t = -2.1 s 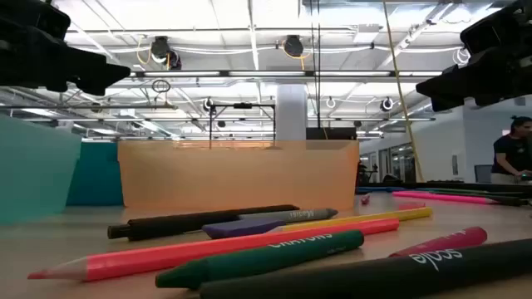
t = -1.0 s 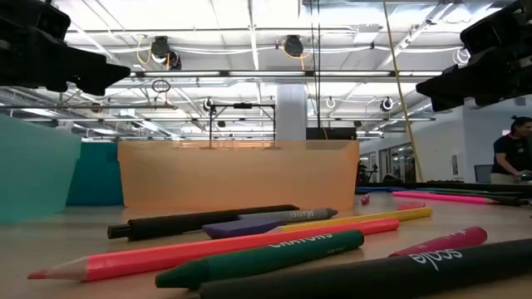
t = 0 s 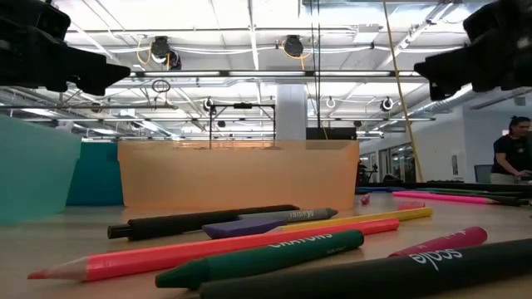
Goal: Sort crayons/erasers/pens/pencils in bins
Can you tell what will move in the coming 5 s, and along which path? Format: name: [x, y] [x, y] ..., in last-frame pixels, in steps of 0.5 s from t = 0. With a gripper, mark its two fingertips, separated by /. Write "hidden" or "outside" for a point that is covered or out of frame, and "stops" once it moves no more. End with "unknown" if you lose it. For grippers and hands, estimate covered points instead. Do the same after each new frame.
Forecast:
red crayon: [366, 199] [366, 199] [366, 199] [366, 199] [365, 199] [364, 199] [432, 195] [301, 110] hidden hidden hidden
robot's right gripper: [425, 74]/[417, 80] [414, 90]/[409, 96] [398, 136]/[390, 141] [374, 161]/[360, 165] [371, 198]/[355, 198] [383, 218]/[380, 217] [430, 185]/[427, 185] [287, 104]/[286, 104] [245, 155]/[246, 153] [269, 41]/[256, 51] [296, 176]/[282, 170]

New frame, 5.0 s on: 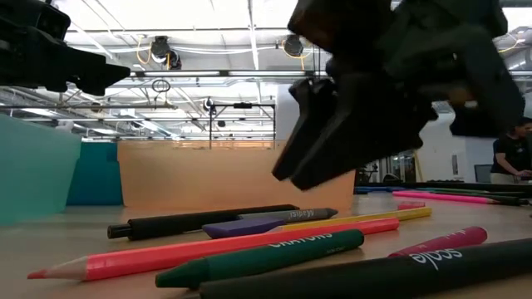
gray crayon: [288, 216] [288, 216] [295, 216] [304, 209] [270, 110] hidden hidden hidden hidden hidden hidden
magenta crayon: [436, 246] [436, 246] [436, 246] [436, 246] [436, 246] [436, 246] [436, 246] [436, 246] [433, 245] [421, 239] [397, 227]
translucent orange bin: [238, 175] [241, 175] [245, 175] [249, 175] stops
black pen with white logo: [374, 277] [374, 277] [374, 277] [374, 277] [374, 277] [374, 277] [374, 277] [374, 277] [371, 272] [360, 255] [359, 259]
robot's right gripper: [296, 176]/[282, 170] [321, 208]/[309, 202] [333, 226]/[327, 222] [339, 190]/[334, 189] [283, 80]/[283, 80] [266, 149]/[267, 148] [258, 106]/[255, 107] [377, 18]/[315, 49] [510, 211]/[423, 196] [474, 255]/[449, 247] [461, 236]/[449, 233]

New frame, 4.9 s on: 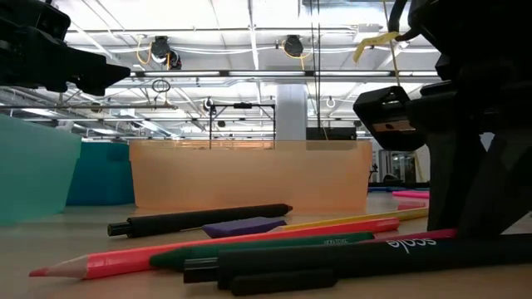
magenta crayon: [416, 240] [324, 174] [251, 121] hidden hidden hidden hidden hidden hidden hidden hidden
green crayon: [262, 251] [256, 249] [251, 248] [251, 248] [251, 248] [251, 248] [270, 256] [286, 256] [281, 246] [275, 237] [287, 238]
neon orange pencil: [214, 248] [214, 248] [214, 248] [214, 248] [214, 248] [214, 248] [238, 252] [243, 252] [222, 248] [188, 246] [183, 250]
yellow pencil: [349, 222] [349, 222] [349, 222] [349, 222] [349, 222] [349, 222] [446, 202] hidden hidden hidden hidden
robot's right gripper: [468, 259]/[457, 255] [306, 53]/[304, 55] [249, 154]/[250, 153] [266, 76]/[257, 82] [296, 128]/[266, 135] [304, 218]/[274, 204] [290, 141]/[263, 142] [364, 224]/[323, 210] [336, 238]/[315, 224] [332, 171]/[303, 161] [333, 221]/[307, 211]

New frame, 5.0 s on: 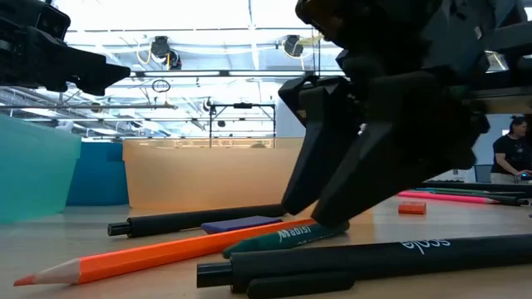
green crayon: [287, 238] [320, 242] [306, 238] [295, 168] [275, 63] hidden hidden hidden hidden hidden hidden
red crayon: hidden hidden hidden hidden hidden hidden hidden hidden hidden [88, 297] [87, 280]
robot's right gripper: [333, 221]/[307, 211] [366, 235]/[334, 223] [384, 254]/[374, 250] [401, 197]/[391, 197] [248, 84]/[247, 85] [243, 165]/[243, 164] [232, 78]/[229, 84] outside [15, 256]/[71, 212] [184, 291]/[170, 267] [110, 189]/[111, 188]

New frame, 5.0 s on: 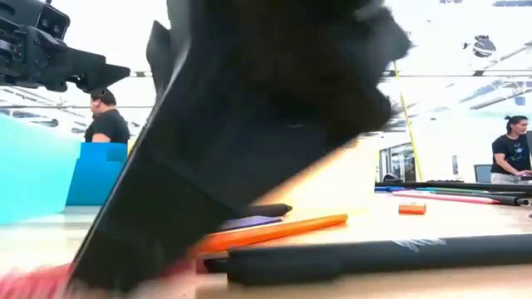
red crayon: [87, 280] [209, 30] hidden hidden hidden hidden hidden hidden hidden hidden hidden
robot's right gripper: [110, 189]/[111, 188] [235, 40]/[235, 41] [266, 178]/[266, 177] [322, 114]/[323, 113] [432, 143]/[436, 144] outside outside outside outside outside outside

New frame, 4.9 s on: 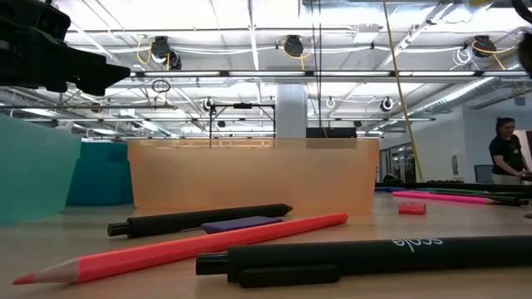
pink crayon: hidden [375, 47] [273, 110] hidden hidden hidden hidden hidden hidden hidden hidden
robot's right gripper: outside [363, 36]/[362, 39] [270, 113]/[270, 113] [277, 144]/[277, 143] outside outside outside outside outside outside outside

